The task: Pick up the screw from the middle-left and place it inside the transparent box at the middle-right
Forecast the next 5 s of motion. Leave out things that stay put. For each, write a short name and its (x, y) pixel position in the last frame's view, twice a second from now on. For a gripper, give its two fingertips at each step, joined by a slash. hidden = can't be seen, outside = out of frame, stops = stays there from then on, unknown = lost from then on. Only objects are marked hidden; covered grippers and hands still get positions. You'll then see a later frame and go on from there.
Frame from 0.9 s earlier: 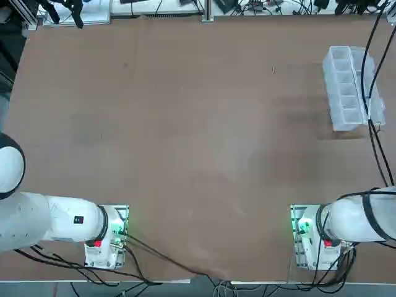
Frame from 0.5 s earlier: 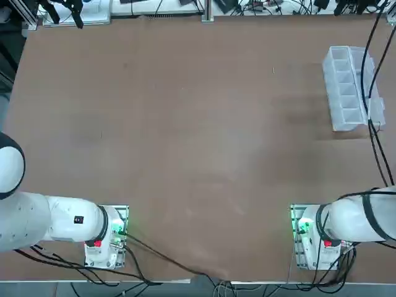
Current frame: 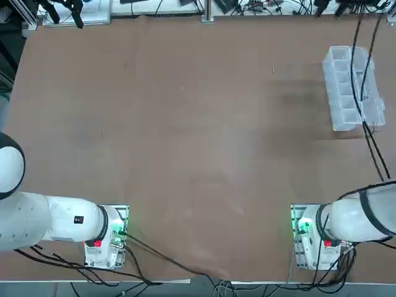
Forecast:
small metal screw: (273, 70) (273, 70) (273, 70) (273, 70) (273, 70) (273, 70) (273, 70) (273, 70) (273, 71) (276, 66) (297, 54)
right gripper: (317, 17)/(337, 17) (286, 38)/(303, 36) (274, 51)/(289, 50) (271, 61)/(284, 61) (269, 68)/(280, 68) (269, 70)/(279, 71) (270, 71)/(277, 71) (271, 71)/(275, 72) (272, 71)/(274, 72) (274, 66)/(277, 67) (295, 55)/(299, 55)

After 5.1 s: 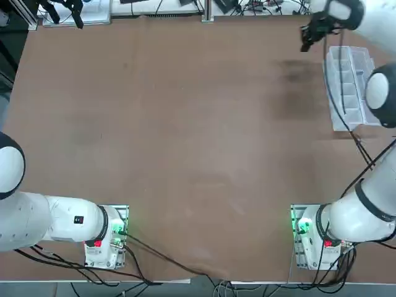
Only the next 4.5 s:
small metal screw: (303, 51) (328, 58) (336, 67) (346, 72) (344, 75) (343, 76) hidden hidden hidden hidden
right gripper: (301, 51)/(306, 51) (326, 59)/(330, 59) (334, 68)/(337, 69) (344, 73)/(347, 74) (343, 75)/(345, 76) (342, 77)/(345, 77) (343, 59)/(351, 58) (346, 28)/(364, 22) (346, 15)/(368, 11) (345, 14)/(368, 11)

